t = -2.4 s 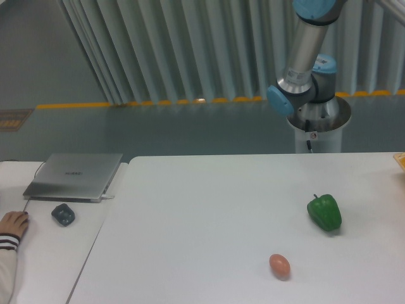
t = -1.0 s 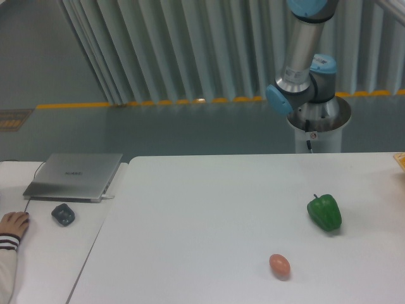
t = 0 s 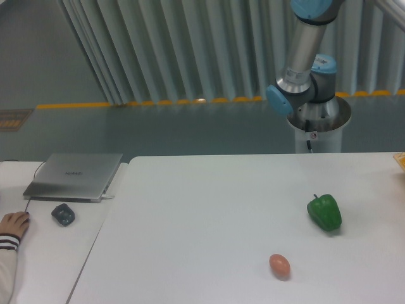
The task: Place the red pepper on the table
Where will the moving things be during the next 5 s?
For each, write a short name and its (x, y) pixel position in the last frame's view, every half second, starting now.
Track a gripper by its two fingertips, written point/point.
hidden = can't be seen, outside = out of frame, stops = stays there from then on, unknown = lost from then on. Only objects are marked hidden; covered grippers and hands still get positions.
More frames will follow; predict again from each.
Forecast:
red bell pepper: hidden hidden hidden hidden (392, 212) (374, 230) (361, 244) (358, 249) stops
gripper: outside outside outside outside outside/(402, 194) (378, 241)/(369, 225) (367, 253)/(358, 237) (364, 258)/(355, 241) (362, 265)/(351, 244) (368, 262)/(353, 233) (397, 236)/(376, 210)

